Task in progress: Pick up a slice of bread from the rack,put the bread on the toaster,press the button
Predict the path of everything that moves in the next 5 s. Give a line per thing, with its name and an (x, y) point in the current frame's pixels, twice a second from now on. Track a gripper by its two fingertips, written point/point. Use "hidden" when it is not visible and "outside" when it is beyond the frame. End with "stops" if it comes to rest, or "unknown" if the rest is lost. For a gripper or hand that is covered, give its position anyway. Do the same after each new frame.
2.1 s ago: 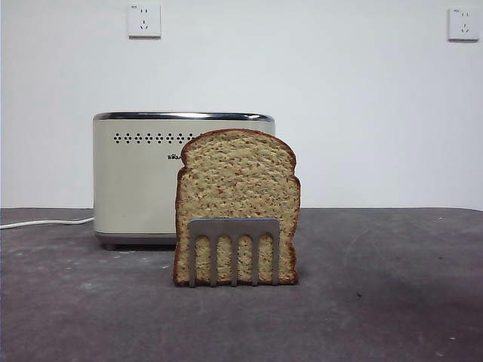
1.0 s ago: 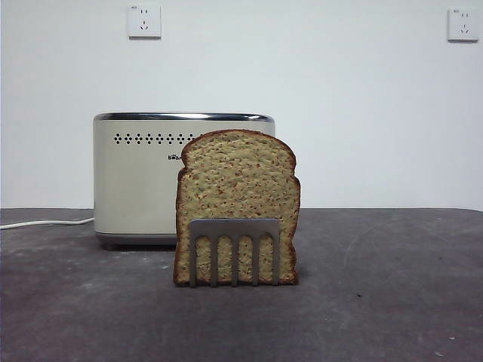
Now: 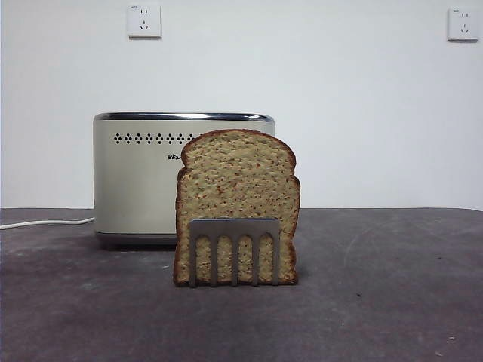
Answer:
slice of bread: (237, 208) (237, 208) (237, 208) (238, 178) (241, 100) (197, 8) (179, 39) (184, 84) (181, 127) stops
left gripper: outside (183, 63)/(180, 57) (242, 150)/(239, 142) (239, 126)/(238, 123) (239, 44)/(237, 41) outside outside (186, 48)/(185, 45) (191, 84)/(189, 81) outside outside
right gripper: outside outside outside outside outside outside outside outside outside (349, 16)/(351, 17) (320, 54)/(322, 56)

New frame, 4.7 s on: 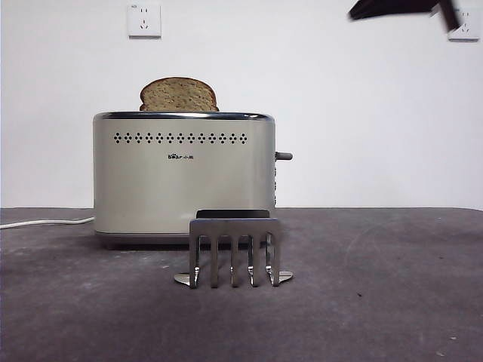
slice of bread: (179, 130) (179, 130) (179, 130) (179, 149) (180, 159) (179, 151) (178, 128) stops
gray toaster lever: (284, 156) (284, 156) (284, 156) (284, 176) (284, 186) (284, 179) (284, 155) stops
right gripper: (349, 16)/(351, 17) (302, 78)/(304, 80) (283, 131)/(285, 133) (284, 168)/(286, 170) (285, 179)/(287, 180) (287, 152)/(290, 154) (296, 73)/(298, 75) outside outside outside outside

